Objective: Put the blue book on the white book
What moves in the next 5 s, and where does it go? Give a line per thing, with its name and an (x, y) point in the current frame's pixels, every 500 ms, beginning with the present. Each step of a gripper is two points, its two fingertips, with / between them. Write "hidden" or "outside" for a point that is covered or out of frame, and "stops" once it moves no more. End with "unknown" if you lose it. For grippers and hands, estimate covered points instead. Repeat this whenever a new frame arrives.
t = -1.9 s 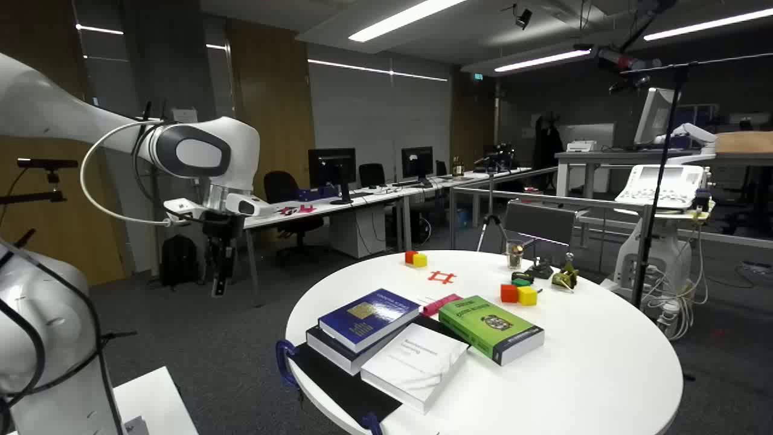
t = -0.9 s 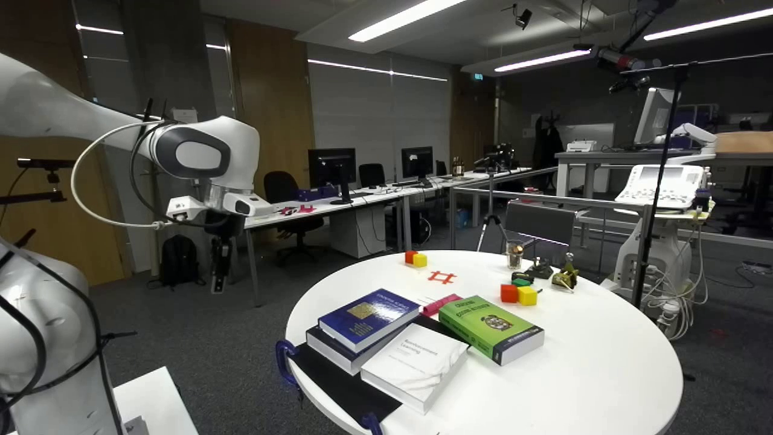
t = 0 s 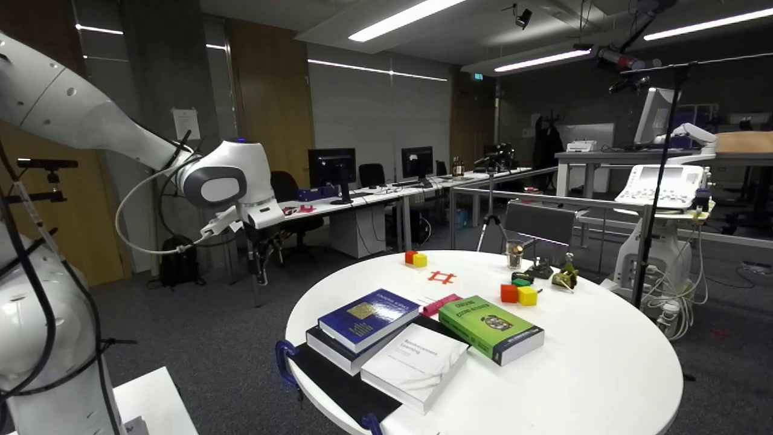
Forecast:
gripper: (266, 283)/(279, 264) (277, 291)/(296, 272) (294, 287)/(315, 271) (308, 292)/(329, 276) (321, 293)/(340, 278) (327, 286)/(345, 272) (327, 287)/(345, 273) (333, 286)/(351, 271) (342, 291)/(361, 277) (347, 297)/(366, 284) (345, 303)/(365, 290)

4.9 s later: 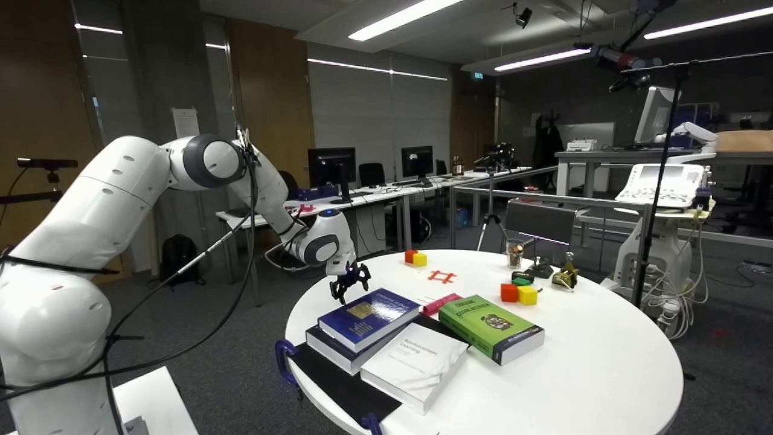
blue book: (368, 318) (368, 318) (369, 319) (370, 319) (371, 320) (375, 322) (382, 326) (389, 329) (397, 335) (404, 339) (407, 341)
gripper: (346, 303)/(366, 290) (340, 307)/(362, 295) (344, 309)/(365, 298) (344, 307)/(366, 295) (344, 309)/(366, 297) (346, 310)/(368, 298) (356, 313)/(379, 301) (359, 315)/(383, 304) (368, 319)/(393, 308) (373, 324)/(399, 313) (375, 327)/(402, 316)

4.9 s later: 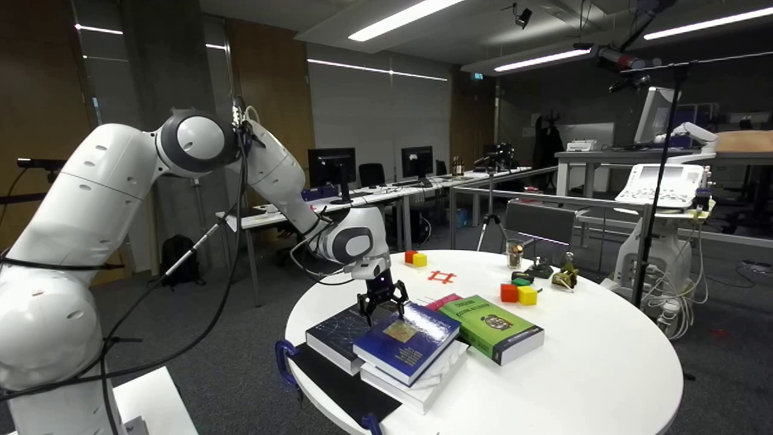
gripper: (375, 326)/(402, 316) (374, 331)/(402, 321) (377, 334)/(406, 324) (380, 333)/(410, 325) (379, 327)/(407, 317) (378, 315)/(400, 301) (382, 318)/(395, 301) (381, 324)/(390, 307) (378, 324)/(389, 307) (380, 321)/(394, 306) (385, 322)/(404, 310)

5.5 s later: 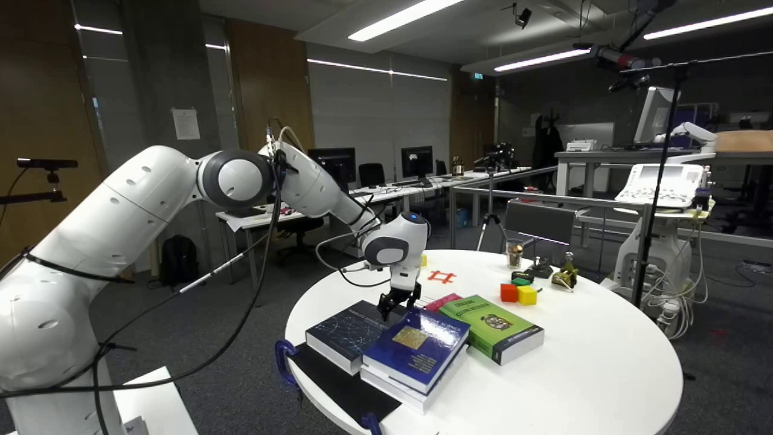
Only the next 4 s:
gripper: (387, 322)/(409, 312) (389, 321)/(411, 311) (388, 319)/(410, 310) (380, 307)/(399, 296) (366, 289)/(382, 278) (355, 277)/(370, 268) (353, 264)/(365, 257) (350, 256)/(353, 251) (356, 258)/(350, 253)

